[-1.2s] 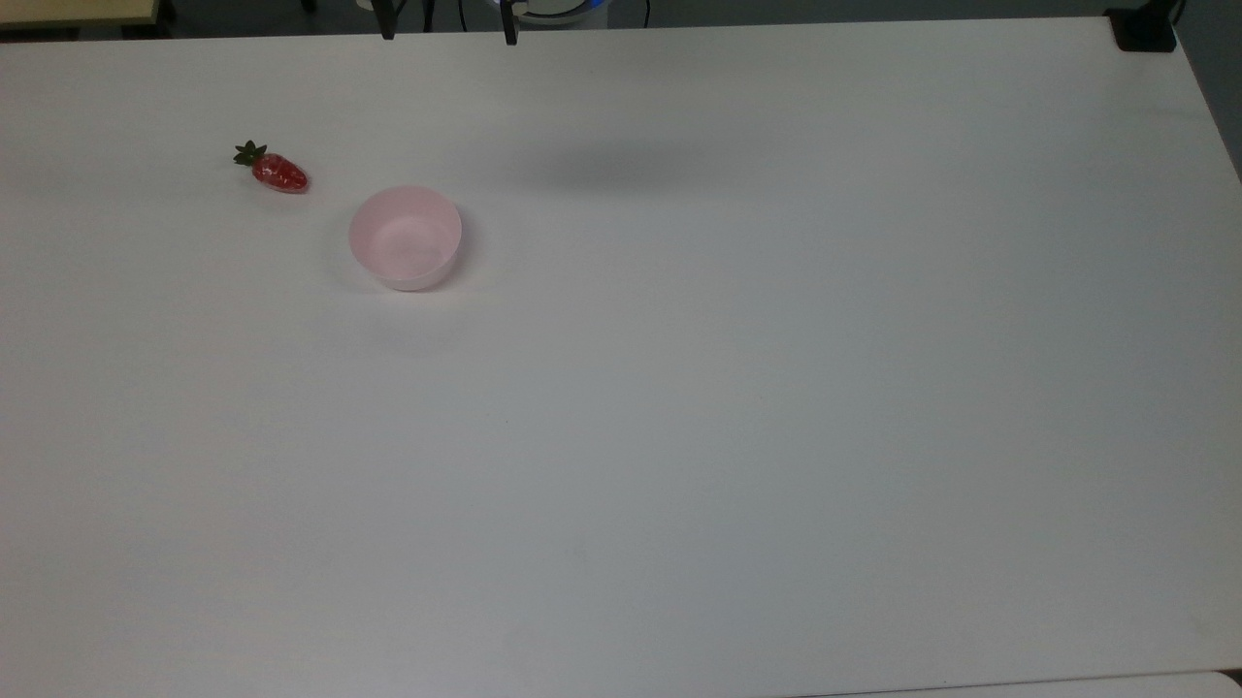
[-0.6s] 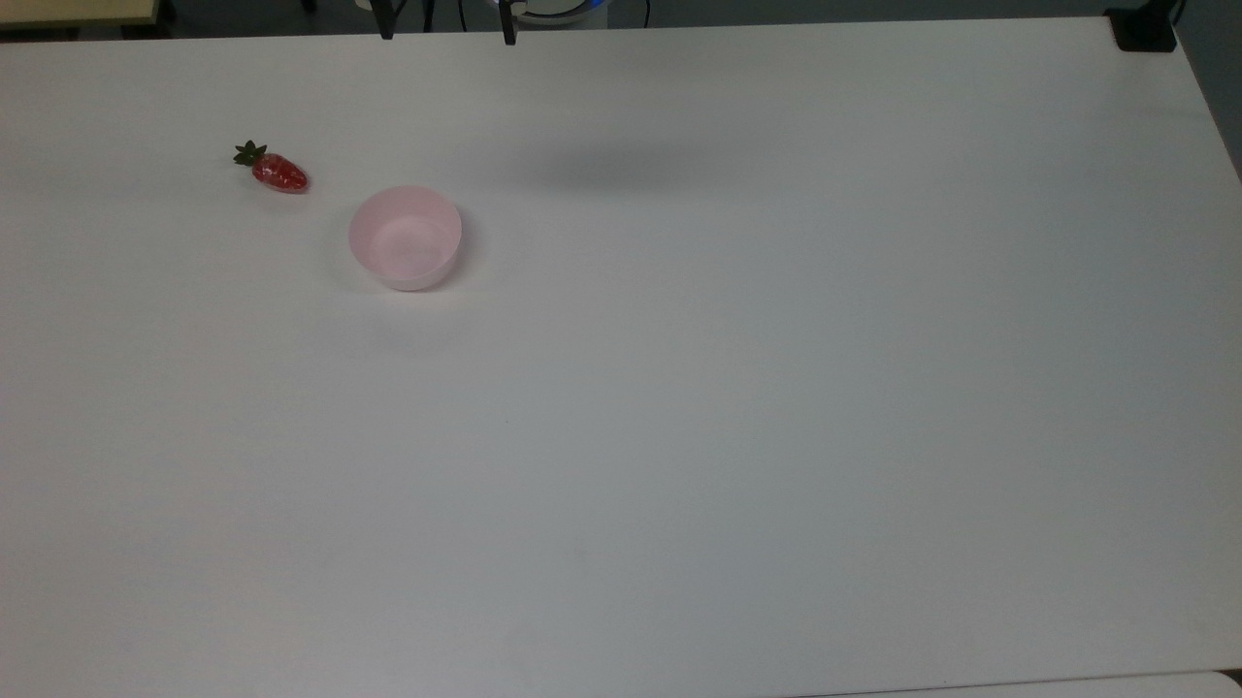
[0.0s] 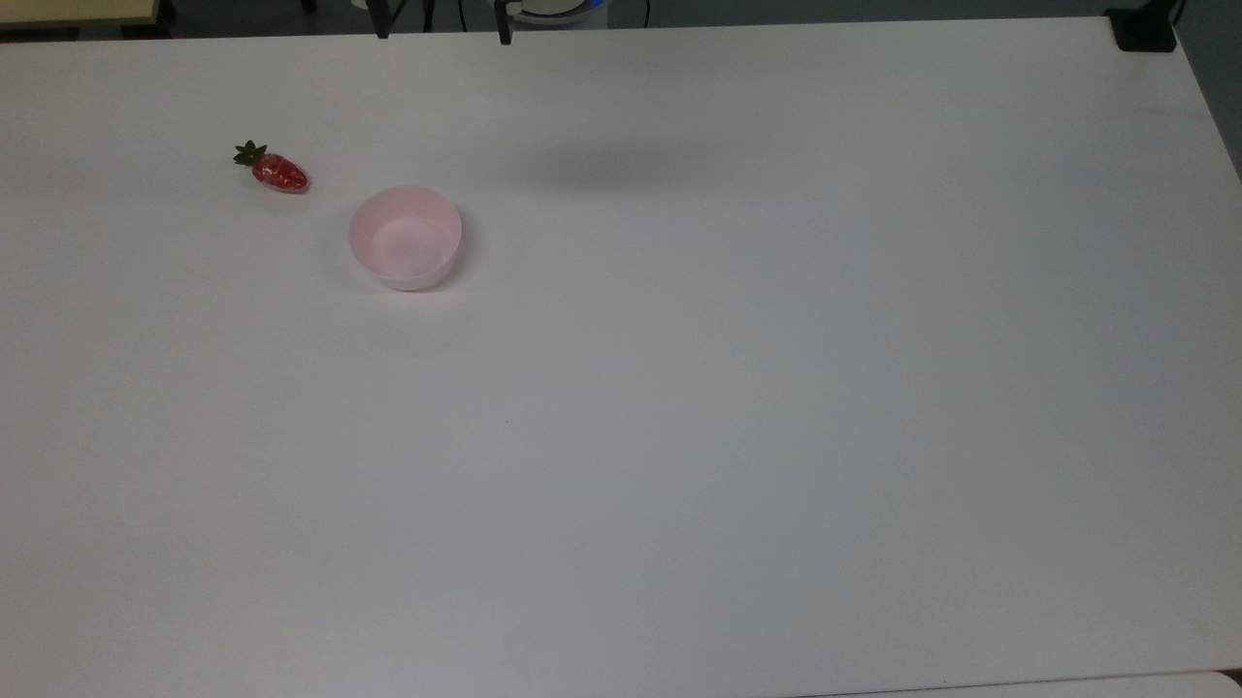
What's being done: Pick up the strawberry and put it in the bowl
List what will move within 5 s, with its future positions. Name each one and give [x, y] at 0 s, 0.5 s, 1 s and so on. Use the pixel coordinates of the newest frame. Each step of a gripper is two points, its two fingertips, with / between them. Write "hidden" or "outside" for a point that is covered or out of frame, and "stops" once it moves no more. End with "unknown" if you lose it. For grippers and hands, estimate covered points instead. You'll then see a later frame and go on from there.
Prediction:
black two-finger gripper: [382, 37]/[506, 45] [283, 48]/[403, 51] [204, 102]/[312, 105] [209, 170]/[298, 149] [238, 202]/[310, 163] [251, 208]/[312, 171] [250, 204]/[309, 169] [239, 185]/[309, 165] [227, 162]/[311, 159] [244, 166]/[312, 162] [255, 162]/[302, 158]

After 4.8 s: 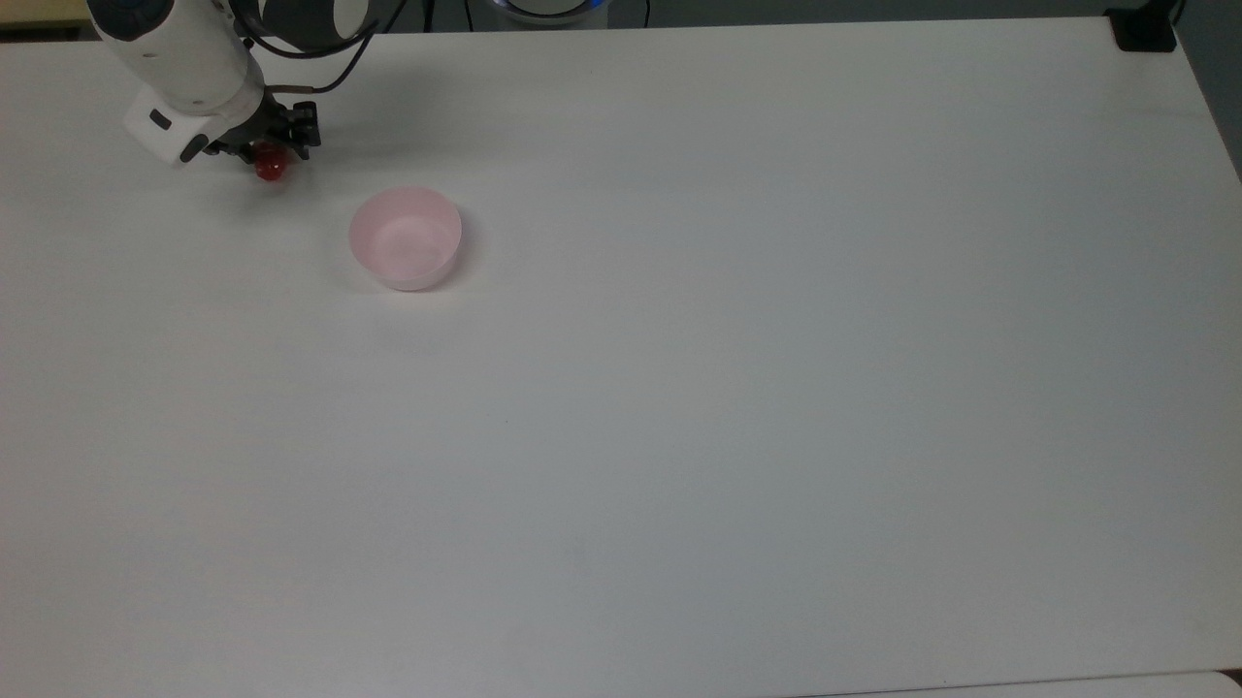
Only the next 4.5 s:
red toy strawberry: [270, 157] [273, 152] [272, 148] [346, 186] [376, 232] [406, 239] stops
black two-finger gripper: [252, 163]/[307, 159] [258, 160]/[296, 156] [256, 155]/[295, 151] [330, 193]/[369, 190] [348, 224]/[411, 219] [321, 201]/[417, 198] [309, 50]/[415, 54] outside outside [340, 6]/[464, 6]

